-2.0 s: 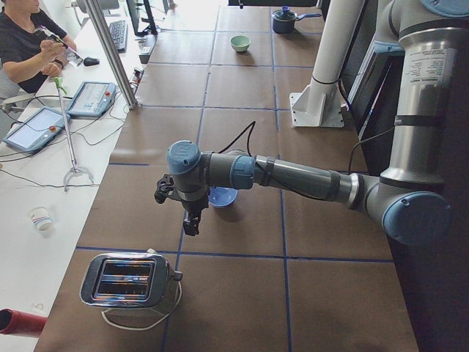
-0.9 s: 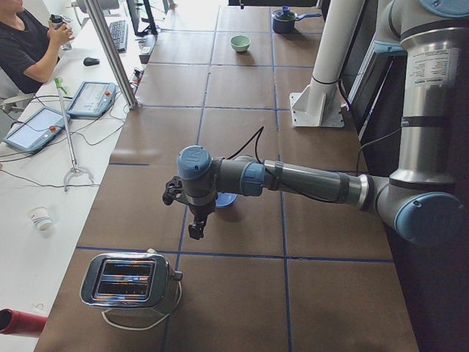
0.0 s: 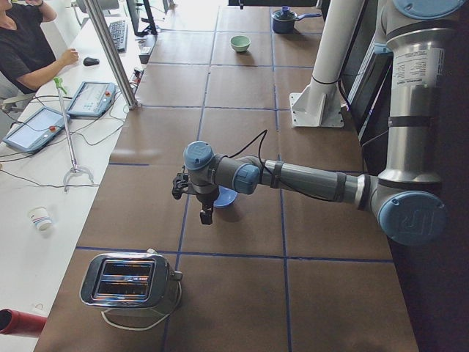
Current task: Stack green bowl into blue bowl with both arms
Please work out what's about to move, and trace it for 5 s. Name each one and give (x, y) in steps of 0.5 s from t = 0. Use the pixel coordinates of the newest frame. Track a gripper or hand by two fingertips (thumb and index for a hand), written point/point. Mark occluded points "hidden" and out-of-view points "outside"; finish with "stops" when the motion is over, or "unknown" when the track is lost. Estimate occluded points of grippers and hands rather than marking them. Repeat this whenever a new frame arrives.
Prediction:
blue bowl: (222, 196) (222, 196) (222, 196) (222, 196) (221, 176) (219, 153) (221, 131) (231, 111) (234, 102) stops
hand on the left: (73, 49)/(78, 54) (66, 41)/(73, 46) (59, 33)/(68, 39) (52, 25)/(62, 32) (56, 30)/(67, 36) (62, 37)/(72, 42) (67, 43)/(77, 46) (71, 45)/(78, 49) (59, 52)/(64, 58) (43, 70)/(45, 77) (34, 93)/(31, 100)
hand on the right: (32, 2)/(26, 1) (35, 10)/(29, 11) (38, 19)/(33, 20) (41, 27)/(37, 29) (54, 20)/(53, 21) (68, 11)/(71, 11) (84, 5)/(91, 4) (105, 6)/(113, 4) (78, 30)/(84, 30) (51, 48)/(55, 51) outside
robot's left gripper: (211, 221)/(215, 200) (217, 216)/(220, 196) (218, 218)/(221, 198) (215, 216)/(218, 199) (216, 211)/(218, 203) (212, 182)/(212, 181) (224, 134)/(224, 133) (235, 115)/(235, 114) (235, 112)/(235, 111) (234, 114)/(234, 104) (230, 109)/(230, 94)

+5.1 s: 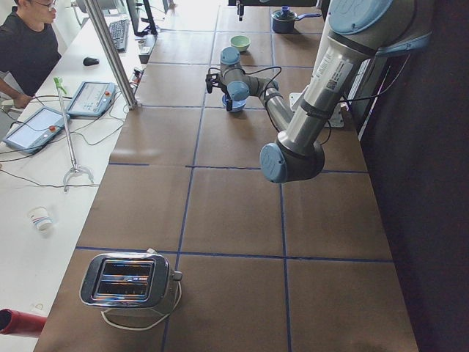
green bowl: (240, 43) (240, 43) (240, 43) (238, 45) (234, 49) (234, 64) (233, 80) (232, 93) stops
hand on the left: (32, 98)/(29, 105) (36, 93)/(34, 98) (39, 88)/(40, 92) outside outside outside outside outside outside outside outside
robot's left gripper: (229, 110)/(228, 96) (220, 123)/(221, 106) (217, 135)/(220, 118) (216, 146)/(221, 129) (218, 154)/(223, 136) (215, 172)/(223, 154) (214, 178)/(223, 160) stops
robot's right gripper: (243, 23)/(242, 18) (243, 38)/(242, 32) (244, 43)/(244, 38) (243, 47)/(243, 45) (238, 51)/(238, 51) (236, 70)/(237, 70) (237, 87)/(237, 87) (238, 92)/(238, 92) (238, 94)/(238, 94) (238, 95)/(238, 95) (235, 91)/(238, 88)

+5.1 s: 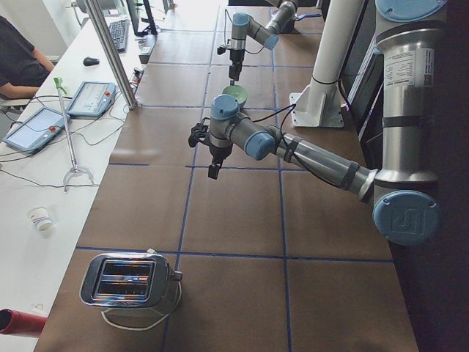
robot's left gripper: (215, 178)/(223, 160) (215, 182)/(224, 163) (209, 204)/(220, 185) (210, 241)/(222, 219) (216, 249)/(225, 224) (218, 246)/(224, 220) (218, 246)/(224, 221) (216, 248)/(222, 223) (216, 251)/(223, 226) stops
robot's right gripper: (234, 87)/(238, 83) (230, 63)/(236, 60) (234, 37)/(237, 32) (245, 20)/(243, 14) (249, 13)/(247, 8) (251, 12)/(249, 7) stops

